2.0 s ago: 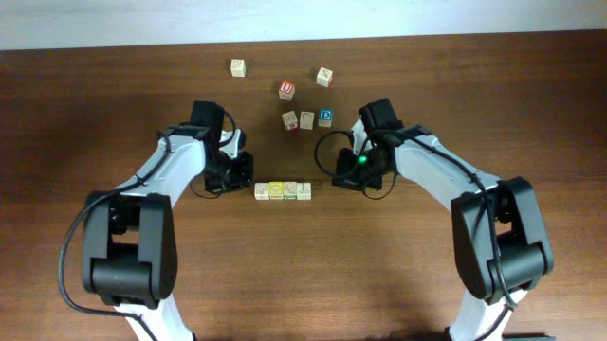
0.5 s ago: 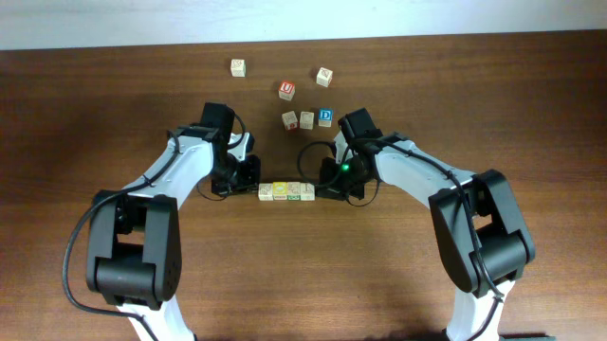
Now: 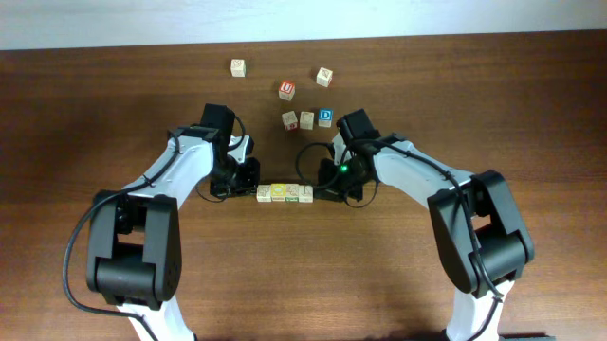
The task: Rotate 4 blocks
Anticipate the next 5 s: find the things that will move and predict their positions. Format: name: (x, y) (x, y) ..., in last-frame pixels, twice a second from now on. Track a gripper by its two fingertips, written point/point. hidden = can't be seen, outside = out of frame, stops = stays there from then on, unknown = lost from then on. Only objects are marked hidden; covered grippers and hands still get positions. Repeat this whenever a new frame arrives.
yellow-faced wooden block: (278, 192) (277, 192) (276, 192) (272, 191) (268, 190) (266, 190) (262, 189) stops
green-sided wooden block: (292, 192) (290, 193) (289, 193) (285, 191) (281, 189) (277, 188) (265, 186) (260, 185) stops
wooden block with blue 5: (305, 193) (304, 194) (303, 194) (299, 190) (295, 187) (289, 185) (267, 180) (261, 179) hidden hidden (256, 178)
robot's left gripper: (257, 192)/(257, 192) (256, 191)/(256, 191) (256, 191)/(256, 191) (254, 192)/(254, 192) (250, 192)/(250, 192) (248, 192)/(248, 192) (252, 194)/(252, 194) (250, 193)/(250, 193) (248, 189)/(248, 189) (238, 173)/(238, 173) (238, 173)/(238, 173)
robot's right gripper: (314, 196)/(315, 196) (313, 195)/(313, 195) (311, 195)/(311, 195) (308, 190)/(308, 190) (301, 187)/(301, 187) (298, 186)/(298, 186) (268, 182)/(268, 182) (262, 180)/(262, 180) (253, 181)/(253, 181) (250, 176)/(250, 176) (248, 174)/(248, 174)

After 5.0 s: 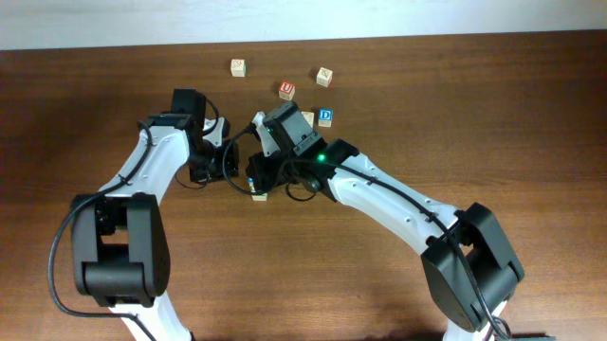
robot's left gripper: (238, 173)/(238, 173) (238, 173)/(238, 173) (238, 173)/(238, 173) (238, 173)/(238, 173) (238, 173)/(238, 173) (238, 173)/(238, 173) (238, 173)/(238, 173) (238, 173)/(238, 173) (238, 173)/(238, 173) (203, 170)/(214, 166) (195, 171)/(207, 166)
robot's right gripper: (248, 174)/(248, 174) (248, 175)/(249, 174) (253, 176)/(253, 176) (251, 176)/(256, 174) (249, 176)/(256, 173) (248, 179)/(255, 176) (249, 179)/(256, 176) (246, 182)/(254, 178) (242, 184)/(250, 180) (253, 169)/(275, 159) (253, 175)/(273, 166)

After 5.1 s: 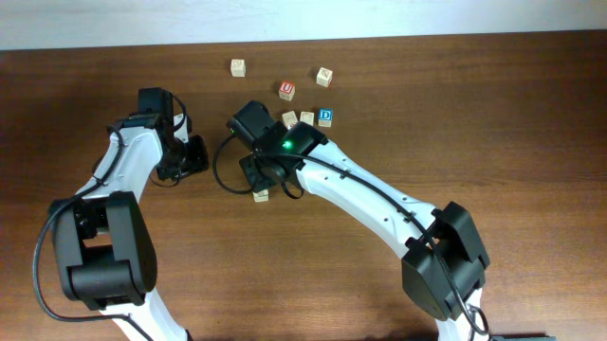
robot's left gripper: (195, 171)/(207, 166) (195, 171)/(207, 166) (195, 171)/(207, 166) (195, 171)/(207, 167) (195, 171)/(207, 167) (195, 171)/(207, 167) (195, 171)/(207, 167) (194, 171)/(208, 166) (168, 138)/(185, 133) (147, 192)/(190, 178) (145, 210)/(195, 192)
robot's right gripper: (253, 175)/(273, 166) (258, 175)/(269, 170) (260, 174)/(267, 170) (248, 175)/(255, 171) (248, 173)/(254, 168) (248, 175)/(255, 170) (243, 178)/(262, 165) (243, 153)/(273, 136) (338, 108)/(391, 99) (425, 149)/(492, 152) (450, 210)/(514, 214)

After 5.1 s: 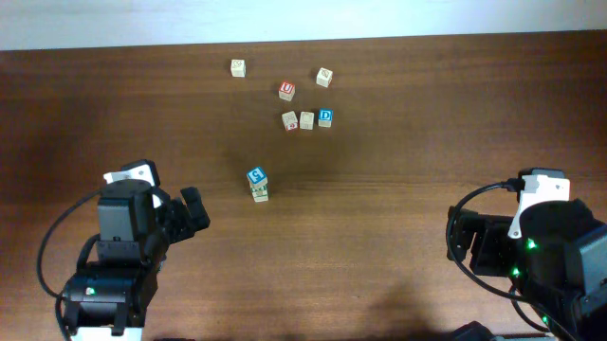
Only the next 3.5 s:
robot's left gripper: (145, 210)/(195, 192) (145, 210)/(195, 193) (145, 210)/(195, 192) (145, 210)/(195, 192) (130, 201)/(188, 198) (137, 218)/(192, 216) stops
robot's right gripper: (450, 211)/(513, 215) (480, 191)/(534, 206) (442, 200)/(487, 208) (436, 201)/(480, 207) stops

